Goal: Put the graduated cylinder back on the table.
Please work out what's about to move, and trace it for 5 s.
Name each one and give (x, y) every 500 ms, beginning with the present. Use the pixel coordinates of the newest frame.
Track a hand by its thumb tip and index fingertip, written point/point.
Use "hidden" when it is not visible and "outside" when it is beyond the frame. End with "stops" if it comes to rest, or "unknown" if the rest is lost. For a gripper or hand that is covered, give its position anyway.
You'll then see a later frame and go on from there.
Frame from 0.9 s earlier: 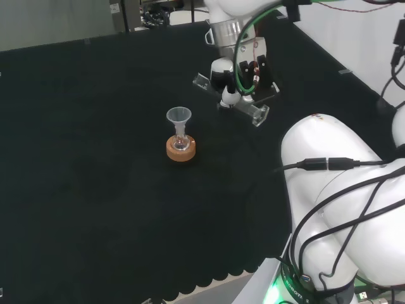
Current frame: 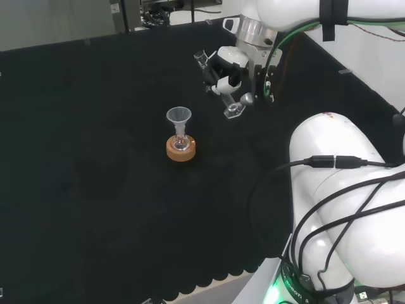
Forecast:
clear graduated cylinder: (218, 84) (211, 80) (208, 82) (208, 85) (206, 86) (205, 87) (205, 89) (205, 89) (207, 89) stops
five-fingered robot hand: (208, 90)/(206, 73) (201, 84)/(201, 68) (199, 84)/(201, 70) (197, 87)/(201, 75) (196, 88)/(199, 76) (195, 89)/(198, 77) (195, 91)/(198, 78) (196, 91)/(197, 78) (197, 89)/(197, 76) (199, 86)/(200, 70) (200, 83)/(204, 64)

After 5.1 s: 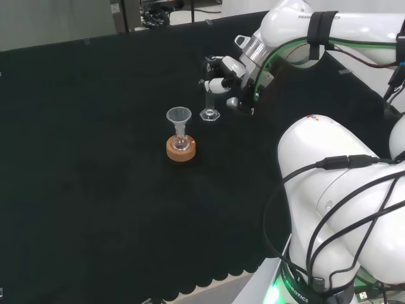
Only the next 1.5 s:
five-fingered robot hand: (201, 83)/(205, 63) (205, 78)/(210, 58) (207, 74)/(211, 51) (211, 65)/(216, 37)

